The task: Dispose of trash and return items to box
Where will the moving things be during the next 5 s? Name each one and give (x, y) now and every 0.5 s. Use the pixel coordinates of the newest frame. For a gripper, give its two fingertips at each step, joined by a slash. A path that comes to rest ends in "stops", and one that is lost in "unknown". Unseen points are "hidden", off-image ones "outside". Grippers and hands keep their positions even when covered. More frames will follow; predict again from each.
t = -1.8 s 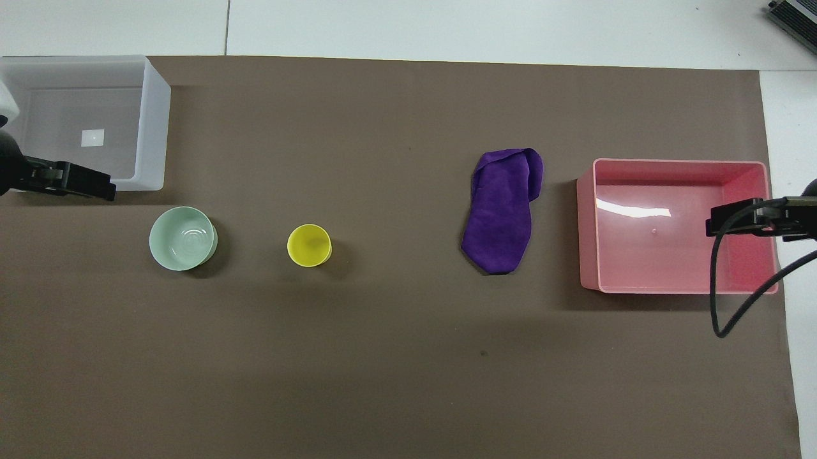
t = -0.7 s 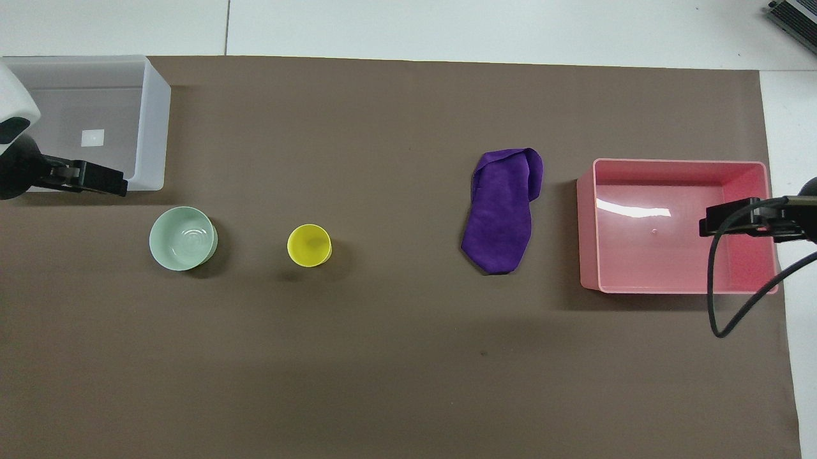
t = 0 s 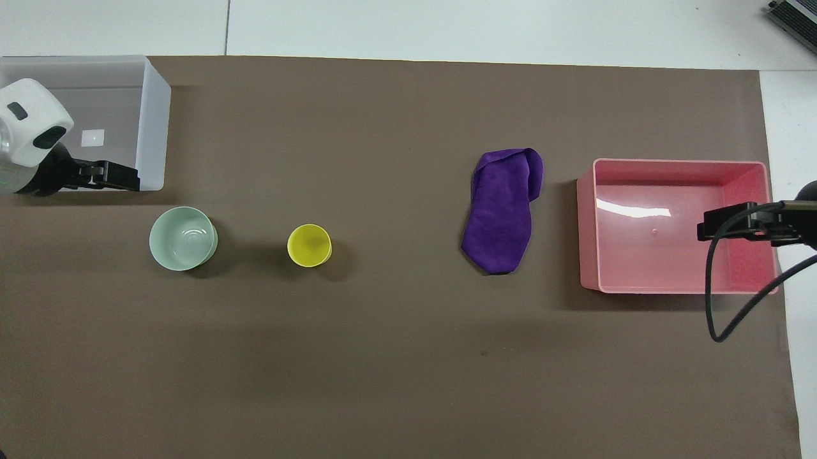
pale green bowl: (183, 238) (183, 238) (183, 238) (183, 238) (183, 227) (156, 184) (115, 130) (82, 95) (72, 95) (75, 115) (81, 120)
purple cloth: (502, 210) (502, 210) (502, 210) (502, 210) (502, 210) (502, 210) (502, 210) (502, 210) (509, 205) (541, 207) (625, 191)
robot's left gripper: (134, 183)/(76, 181) (158, 196)/(107, 195) (170, 218)/(123, 219) (175, 234)/(135, 235) (164, 232)/(163, 232) (125, 193)/(124, 193) (91, 138)/(89, 139) (50, 101)/(49, 101) (43, 101)/(42, 101) (48, 122)/(47, 123) (58, 125)/(49, 127)
robot's right gripper: (772, 238)/(703, 232) (748, 226)/(681, 223) (653, 212)/(595, 210) (578, 190)/(527, 188) (525, 185)/(479, 184) (522, 193)/(478, 193) (512, 196)/(487, 195) (500, 194)/(498, 194) (518, 188)/(515, 188) (559, 191)/(556, 191) (652, 171)/(648, 171)

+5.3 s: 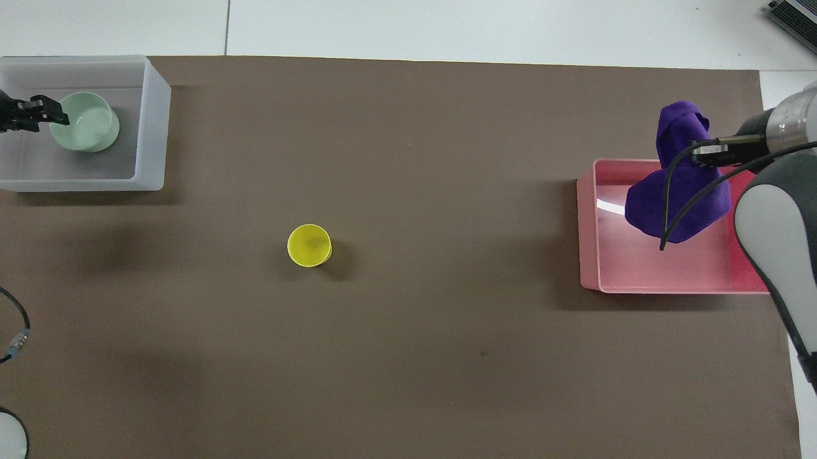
yellow cup: (309, 245) (309, 245) (309, 245) (309, 245) (309, 245) (309, 245) (309, 245) (309, 245) (309, 245) (307, 243) (283, 224)
purple cloth: (678, 180) (652, 202) (644, 226) (639, 233) stops
robot's left gripper: (62, 117)/(34, 124) (84, 106)/(32, 105) (150, 132)/(99, 126) (207, 147)/(158, 142) (238, 146)/(188, 142) (271, 170)/(223, 167) (288, 200)/(241, 197) (288, 224)/(240, 219) (312, 247)/(267, 243) (296, 246)/(277, 245) (276, 223)/(274, 223)
robot's right gripper: (699, 161)/(696, 161) (669, 188)/(667, 189) (662, 215)/(659, 215) (672, 220)/(653, 220) (697, 204)/(645, 201) (744, 207)/(683, 201) (811, 227)/(739, 218) (806, 233)/(735, 223) stops

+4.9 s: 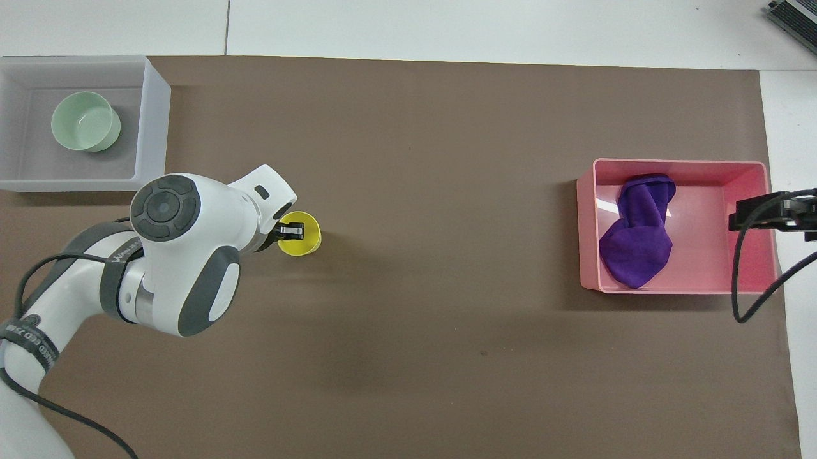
yellow cup: (299, 233) (227, 191) (162, 145) (106, 120) (74, 103) (71, 111) (75, 118) (78, 123) stops
robot's left gripper: (283, 233)/(282, 232) (209, 190)/(207, 190) (141, 145)/(139, 145) (82, 122)/(81, 123) (47, 107)/(46, 107) (49, 116)/(47, 117) (47, 118)/(45, 118) (54, 128)/(53, 128) (65, 138)/(58, 141) (53, 118)/(11, 132) (107, 116)/(50, 114)
robot's right gripper: (806, 233)/(735, 223) (806, 233)/(735, 223) (807, 234)/(736, 224) (807, 234)/(736, 224) (806, 234)/(735, 224) (806, 234)/(735, 224) (805, 231)/(734, 221) (805, 232)/(734, 222) (804, 231)/(733, 222) (795, 233)/(725, 225) (780, 229)/(711, 222)

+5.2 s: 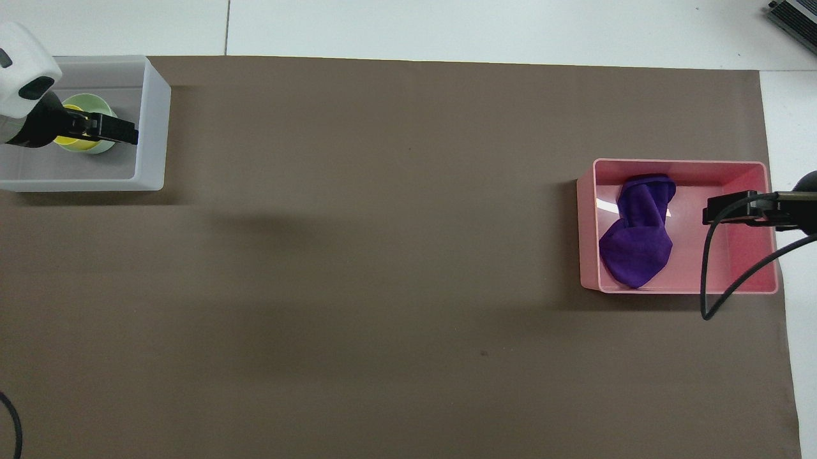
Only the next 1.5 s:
robot's left gripper: (133, 137)/(75, 130) (147, 181)/(81, 170) (120, 184)/(49, 173) (126, 200)/(57, 192)

